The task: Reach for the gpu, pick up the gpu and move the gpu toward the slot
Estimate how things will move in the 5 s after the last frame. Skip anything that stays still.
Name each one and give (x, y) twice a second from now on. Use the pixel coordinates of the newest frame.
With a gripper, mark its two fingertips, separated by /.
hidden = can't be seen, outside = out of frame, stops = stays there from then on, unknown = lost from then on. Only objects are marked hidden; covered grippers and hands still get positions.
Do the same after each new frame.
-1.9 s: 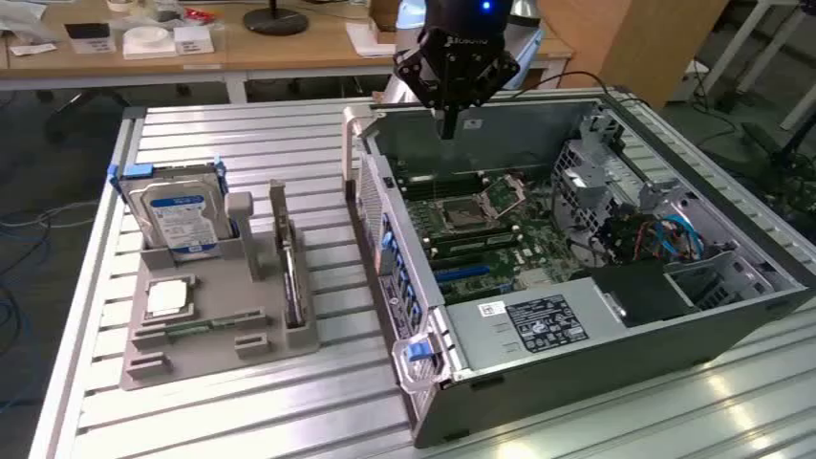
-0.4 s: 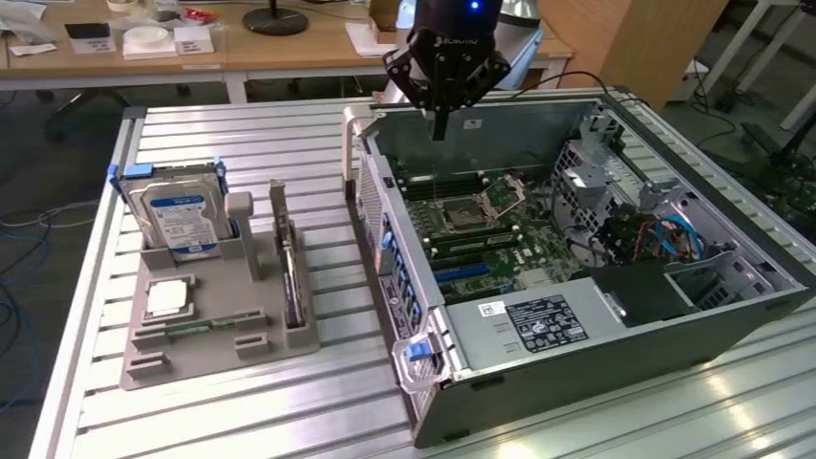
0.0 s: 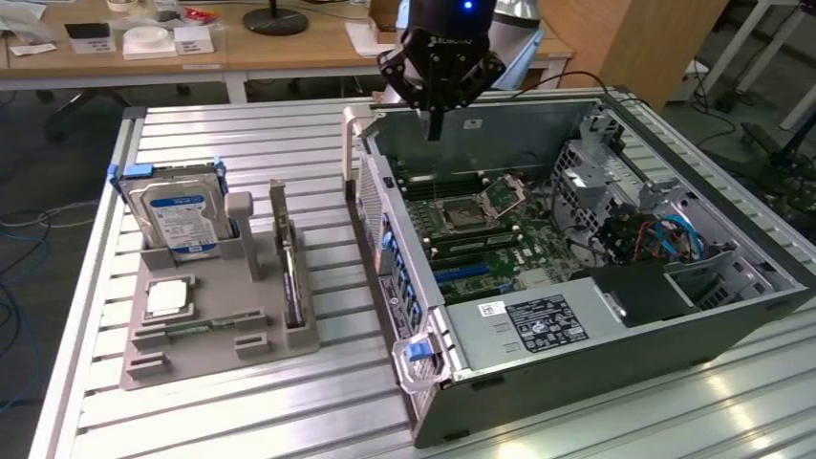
gripper: (430, 136)/(429, 136) (423, 136)/(423, 136) (417, 137)/(417, 137) (412, 137)/(412, 137) (407, 138)/(407, 138) (400, 138)/(400, 138) (393, 139)/(392, 139) (385, 140)/(384, 140) (373, 141)/(372, 141) (365, 142)/(365, 142) (358, 142)/(357, 142)

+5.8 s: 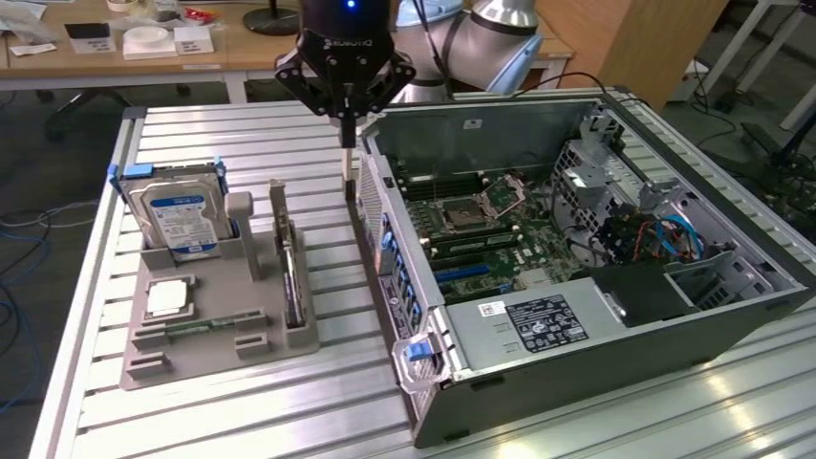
gripper: (347, 144)/(347, 144) (340, 144)/(340, 144) (333, 145)/(332, 145) (325, 146)/(324, 146) (317, 147)/(316, 147) (308, 149)/(308, 149) (298, 150)/(297, 151) (286, 153)/(286, 153) (275, 155)/(274, 155) (263, 157)/(262, 158) (257, 159)/(256, 159)

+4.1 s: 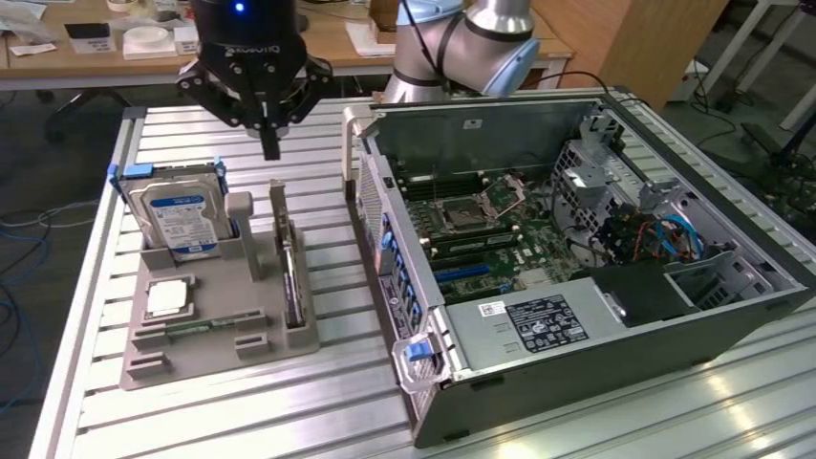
gripper: (273, 156)/(272, 156) (261, 158)/(260, 158) (257, 159)/(256, 159) (257, 159)/(256, 159) (257, 159)/(256, 159) (262, 159)/(251, 159) (274, 157)/(238, 159) (282, 155)/(230, 158) (287, 156)/(223, 161) (286, 163)/(223, 169) (286, 170)/(224, 176)

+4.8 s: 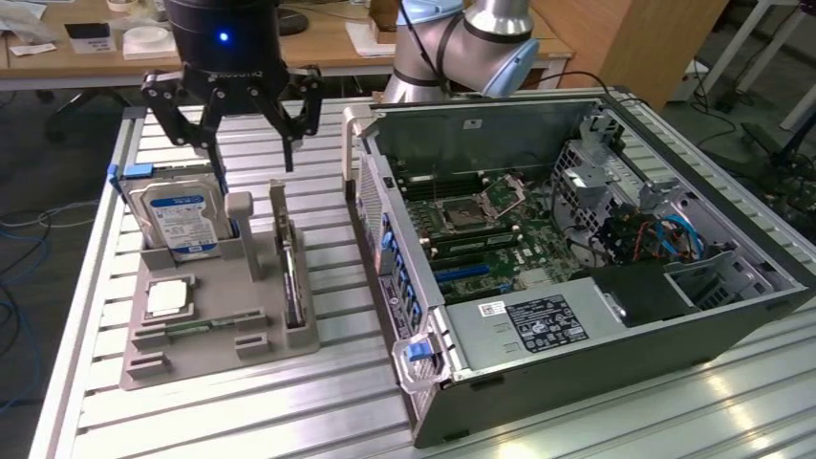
gripper: (286, 168)/(223, 173) (287, 172)/(225, 178) (288, 179)/(227, 185) (289, 186)/(229, 192) (290, 194)/(231, 200) (292, 201)/(233, 208) (294, 208)/(236, 215) (297, 215)/(240, 222) (299, 222)/(242, 229) (301, 229)/(245, 236) (302, 235)/(247, 242)

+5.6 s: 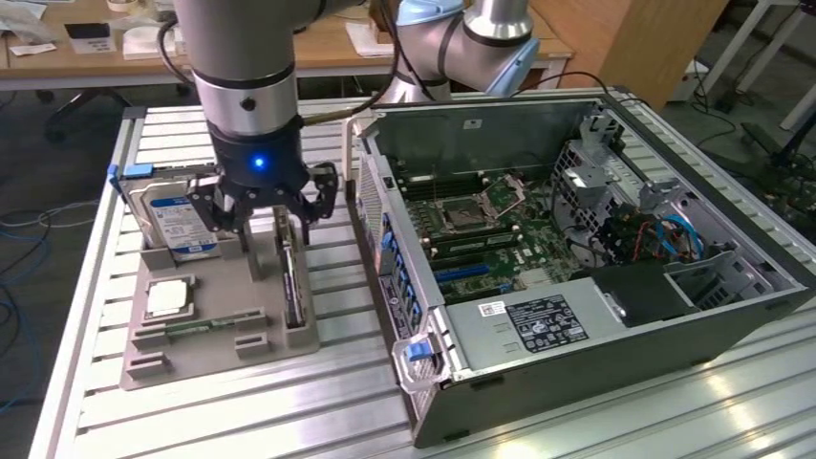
gripper: (303, 241)/(249, 248) (305, 246)/(252, 253) (306, 251)/(253, 258) (307, 255)/(255, 263) (308, 260)/(257, 268) (308, 265)/(258, 272) (309, 269)/(259, 277) (311, 273)/(262, 281) stops

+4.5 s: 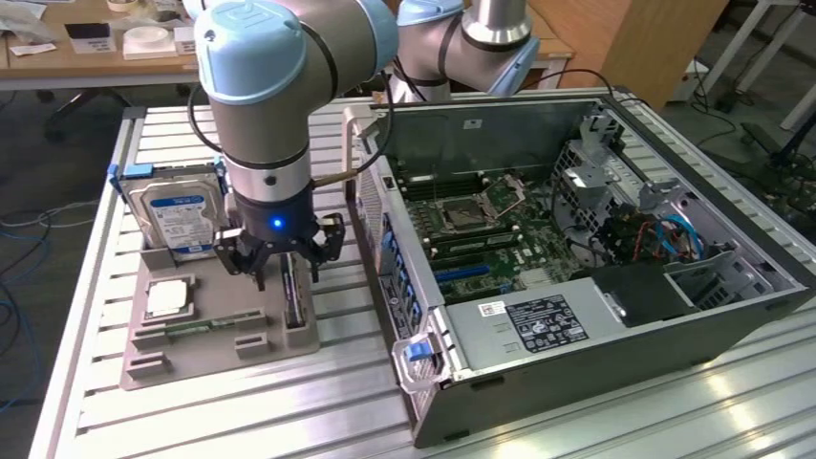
gripper: (312, 278)/(264, 285) (311, 279)/(266, 286) (304, 281)/(273, 286) (304, 281)/(276, 286) (304, 281)/(276, 286) (304, 281)/(276, 286) (303, 281)/(276, 286) (301, 282)/(279, 285) stops

